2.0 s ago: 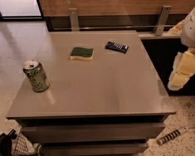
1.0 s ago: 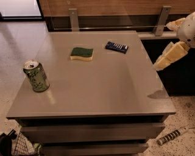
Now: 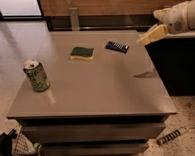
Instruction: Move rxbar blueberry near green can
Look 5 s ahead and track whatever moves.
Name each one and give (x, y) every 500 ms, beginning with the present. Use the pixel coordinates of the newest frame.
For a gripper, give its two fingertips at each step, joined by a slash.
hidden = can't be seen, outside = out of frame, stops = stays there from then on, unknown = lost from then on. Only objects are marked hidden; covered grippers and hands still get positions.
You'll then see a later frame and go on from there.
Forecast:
robot gripper: (137, 43)/(154, 13) (133, 43)/(149, 16) (129, 43)/(144, 19) (125, 44)/(139, 22) (121, 47)/(134, 26) (117, 51)/(128, 31) (114, 58)/(123, 40) (112, 56)/(122, 40) (111, 54)/(119, 41) (113, 50)/(117, 42) (113, 48)/(116, 42)

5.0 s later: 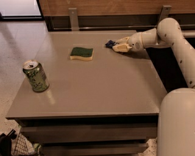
dark blue rxbar blueberry bar: (117, 47) (117, 47) (117, 47) (117, 47) (117, 47) (117, 47) (117, 47) (123, 45) (128, 43) (132, 41) (132, 41)
robot gripper: (113, 48)/(116, 42) (113, 48)/(116, 42) (113, 48)/(116, 42) (113, 48)/(116, 42) (113, 48)/(116, 42) (113, 48)/(116, 42) (113, 48)/(116, 42) (120, 46)/(123, 40) (125, 44)/(128, 38) (128, 42)/(132, 35) (128, 43)/(130, 35)

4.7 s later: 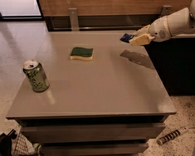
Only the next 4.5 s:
dark blue rxbar blueberry bar: (133, 40) (131, 41) (121, 46) (105, 54) (92, 60) (82, 64) (72, 69) (65, 76) (64, 78) (63, 79)
robot gripper: (130, 42)/(133, 35) (127, 43)/(129, 35) (117, 49)/(119, 39) (101, 57)/(103, 46) (88, 64)/(89, 52) (78, 69)/(79, 56) (68, 74)/(69, 61) (62, 80)/(62, 68) (60, 83)/(60, 71) (60, 83)/(60, 71)

